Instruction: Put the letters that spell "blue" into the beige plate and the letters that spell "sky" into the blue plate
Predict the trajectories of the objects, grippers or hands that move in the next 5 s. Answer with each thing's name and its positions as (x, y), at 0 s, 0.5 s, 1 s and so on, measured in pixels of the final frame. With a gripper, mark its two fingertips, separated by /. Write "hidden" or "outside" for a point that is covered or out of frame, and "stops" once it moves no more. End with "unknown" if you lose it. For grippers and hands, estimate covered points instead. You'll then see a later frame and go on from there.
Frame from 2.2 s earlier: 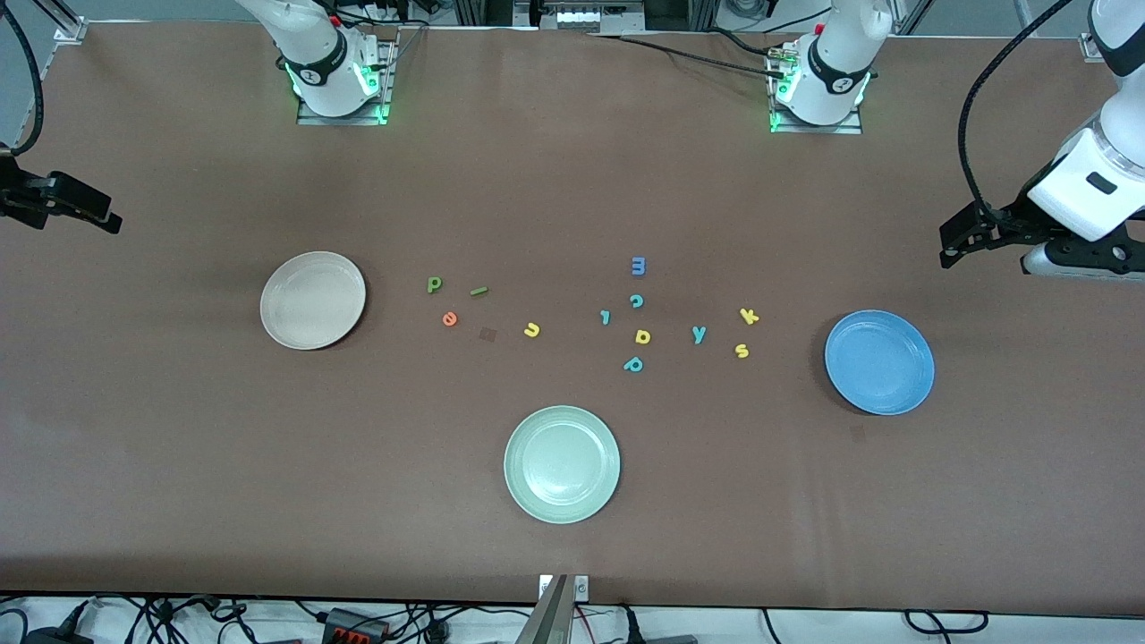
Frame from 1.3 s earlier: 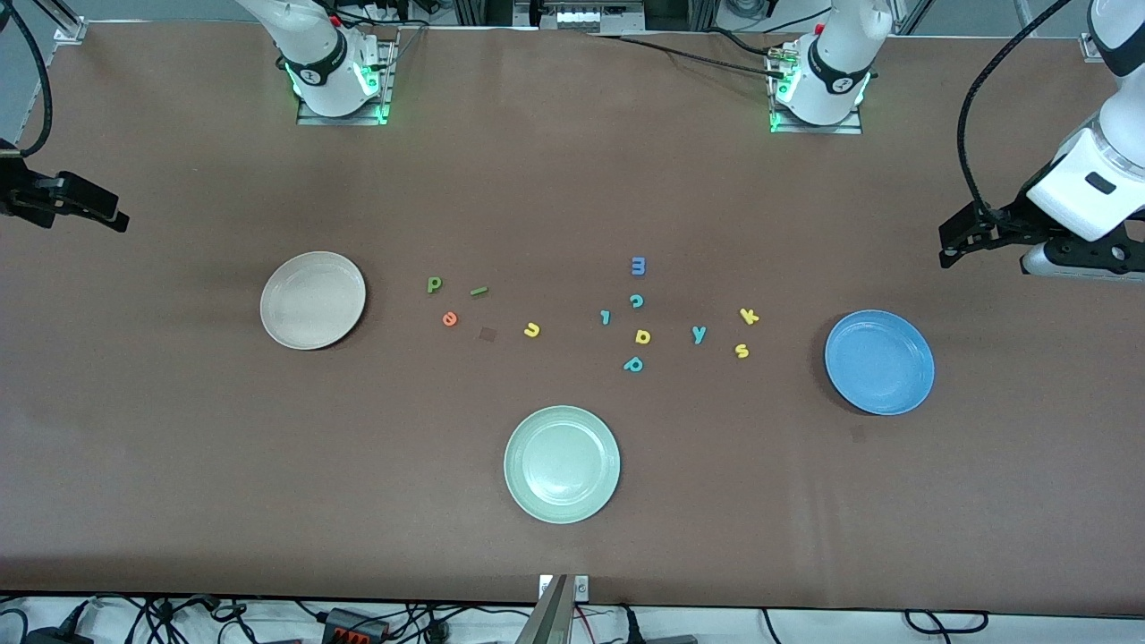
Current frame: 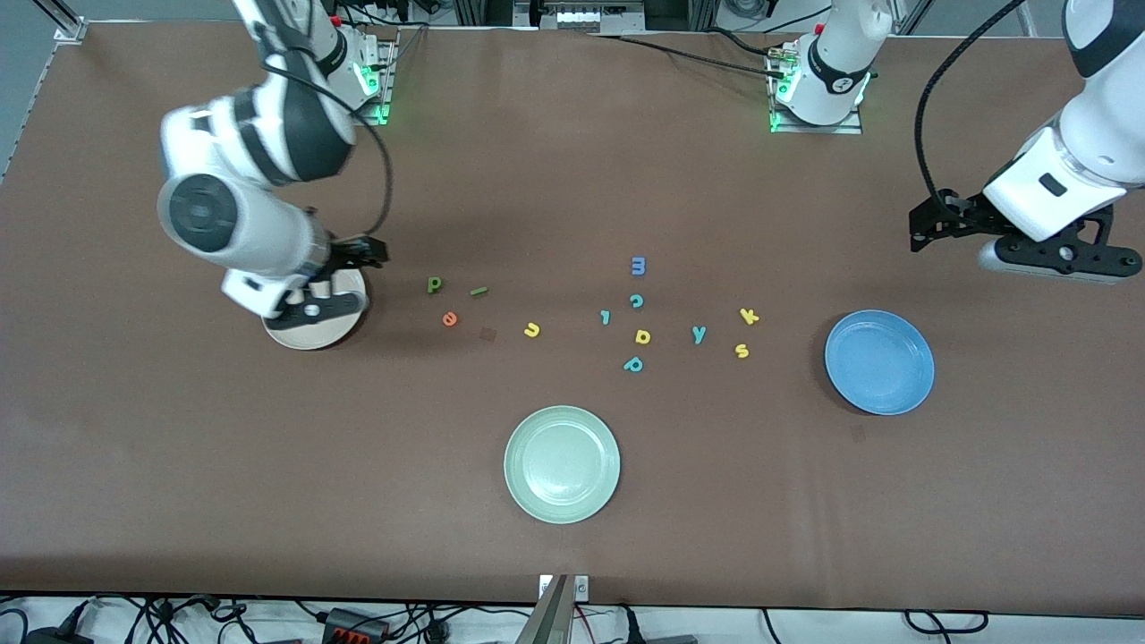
robot's left gripper: (914, 246)/(987, 255) (863, 272)/(929, 283) (770, 321)/(828, 330) (743, 362)/(792, 358) (725, 351)/(770, 345) (723, 348)/(756, 344) (733, 352)/(748, 350) (745, 358)/(755, 357) (846, 355)/(859, 355) (853, 345)/(868, 346) (818, 332)/(864, 336)
robot's right gripper: (322, 275)/(377, 263) (406, 274)/(456, 270) (439, 268)/(478, 293) (469, 267)/(494, 296) (473, 283)/(481, 294) (475, 289)/(478, 292) (387, 280)/(390, 282) (301, 271)/(305, 273) (304, 278)/(314, 283) (328, 277)/(372, 283) (386, 273)/(431, 274)

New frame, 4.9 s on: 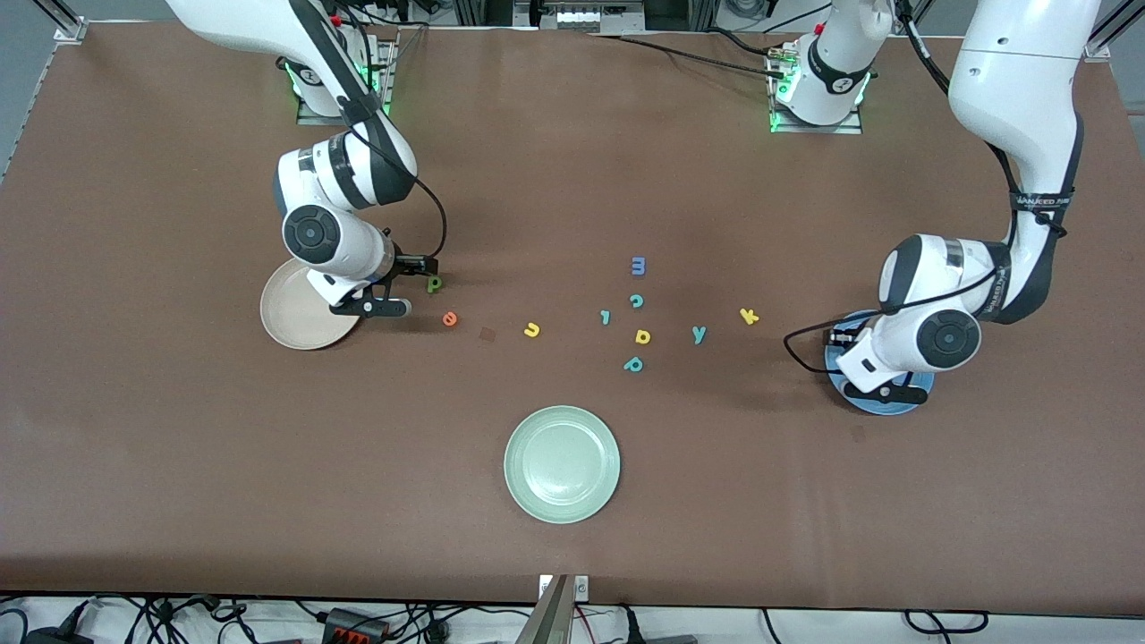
green letter b: (433, 284) (433, 284) (433, 284) (433, 284) (367, 302) hidden hidden hidden (326, 297) (326, 297) hidden
yellow letter k: (748, 317) (748, 317) hidden hidden hidden hidden (891, 349) hidden (891, 349) stops
robot's left gripper: (835, 340)/(871, 342) (780, 325)/(826, 322) (726, 313)/(766, 305) (739, 313)/(755, 310) (757, 318)/(768, 316) (843, 336)/(855, 336) (887, 339)/(905, 340) (830, 341)/(880, 348) (721, 319)/(769, 333) (683, 319)/(725, 331) (691, 326)/(713, 332)
robot's right gripper: (380, 270)/(426, 271) (409, 277)/(452, 277) (422, 279)/(444, 279) (426, 281)/(439, 281) (364, 294)/(377, 296) (324, 287)/(336, 289) (308, 296)/(344, 302) (366, 324)/(414, 327) (419, 316)/(461, 319) (438, 321)/(468, 324) (443, 321)/(466, 324)

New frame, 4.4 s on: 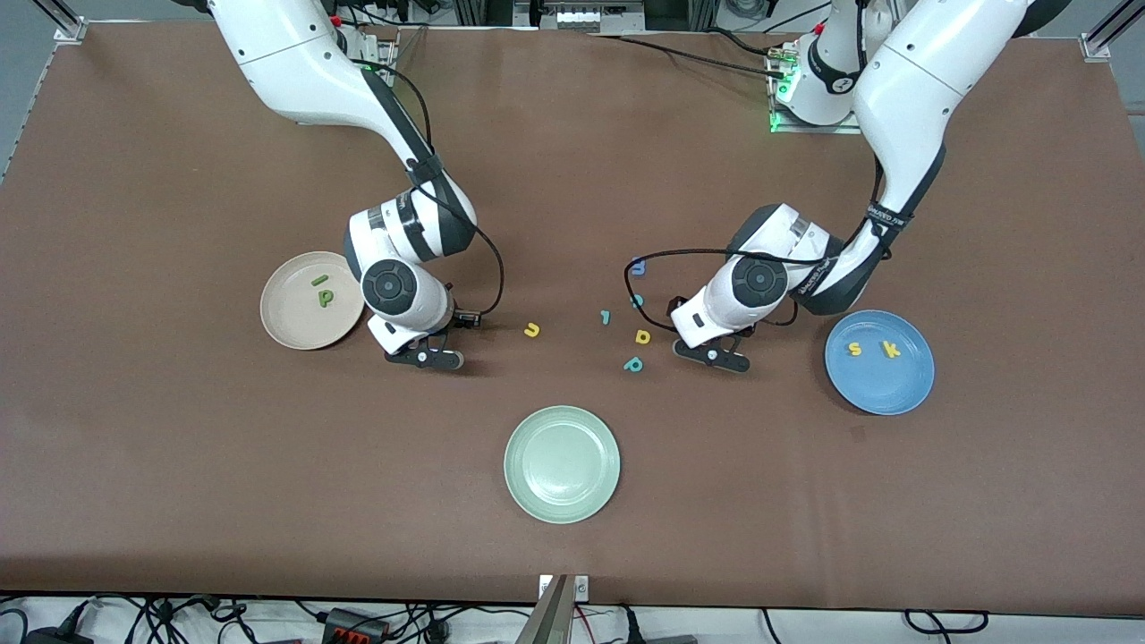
robot's left gripper: (681, 318)/(724, 330) (691, 326)/(713, 332) (698, 331)/(710, 334) (729, 345)/(741, 348) (814, 362)/(828, 365) (879, 364)/(898, 368) (871, 354)/(926, 365) (899, 356)/(963, 368) (931, 334)/(1002, 344) (964, 271)/(1040, 273) (953, 225)/(1024, 225)
robot's right gripper: (436, 321)/(468, 324) (442, 321)/(466, 324) (449, 321)/(462, 323) (387, 331)/(401, 333) (323, 296)/(337, 298) (326, 286)/(349, 289) (362, 309)/(413, 310) (465, 315)/(511, 324) (510, 308)/(548, 330) (515, 320)/(541, 336) (522, 326)/(542, 338)

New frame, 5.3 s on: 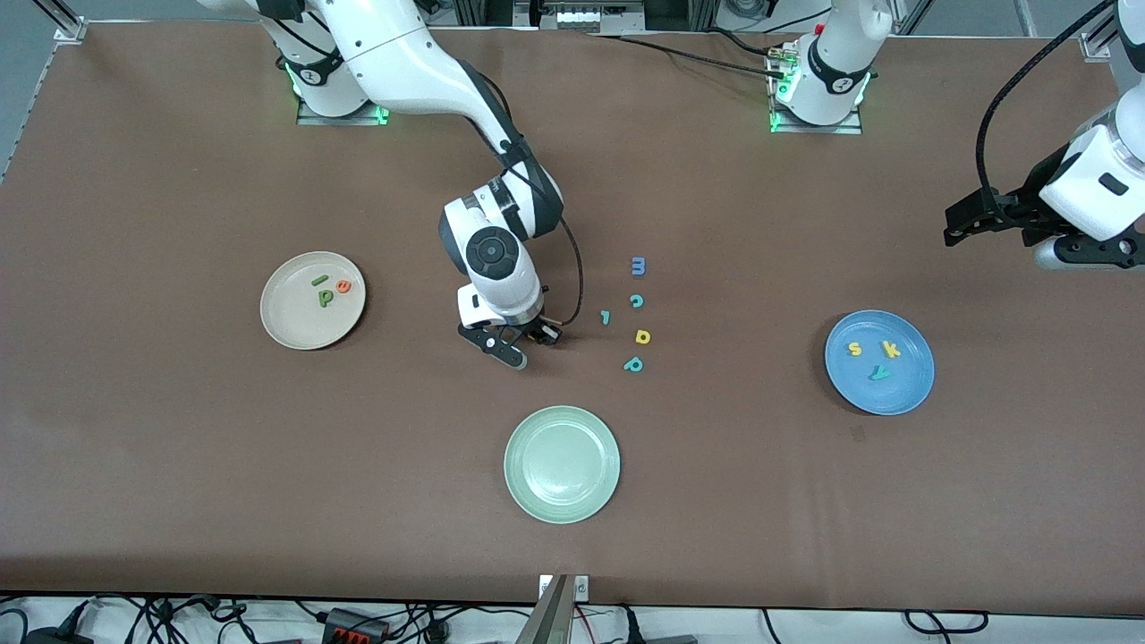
robot's right gripper: (528, 332)/(541, 340) (521, 338)/(533, 344) (416, 336)/(429, 339) (325, 295)/(338, 296) (289, 291)/(302, 292) (287, 295)/(305, 297) (275, 301)/(320, 305) (257, 320)/(305, 323) (213, 335)/(267, 337) (113, 303)/(179, 306) (25, 278)/(102, 281)

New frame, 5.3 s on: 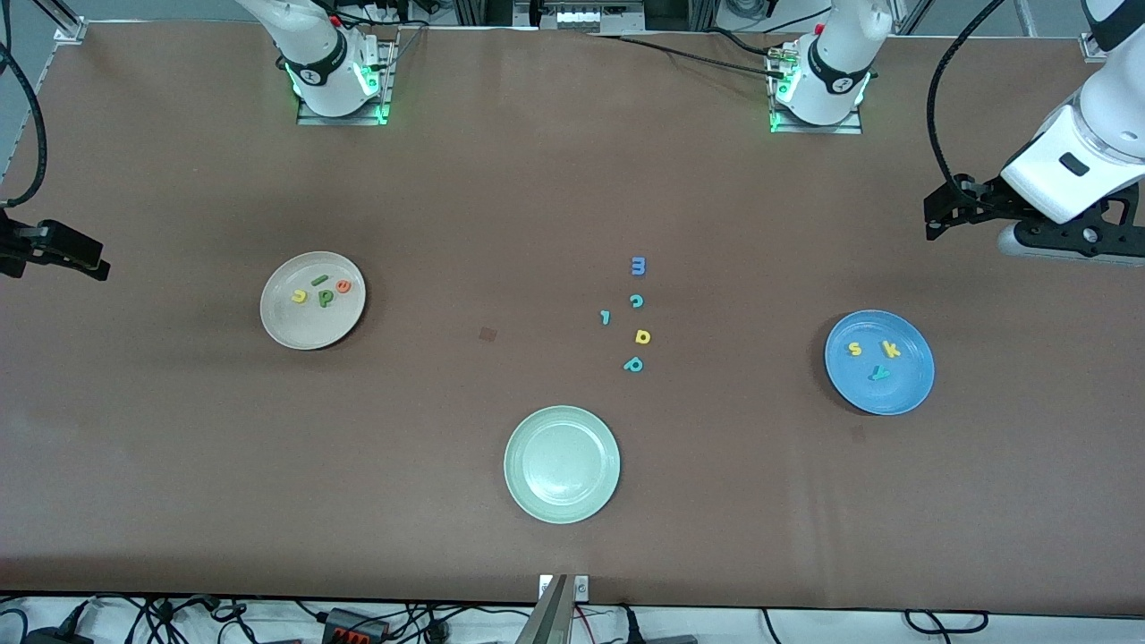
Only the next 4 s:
robot's right gripper: (27, 271)/(104, 273) (31, 256)/(107, 260) (50, 215)/(123, 219) (54, 225)/(126, 228) (50, 227)/(123, 230) (54, 231)/(128, 233) (54, 231)/(128, 233) (58, 230)/(131, 232) (72, 226)/(144, 227)

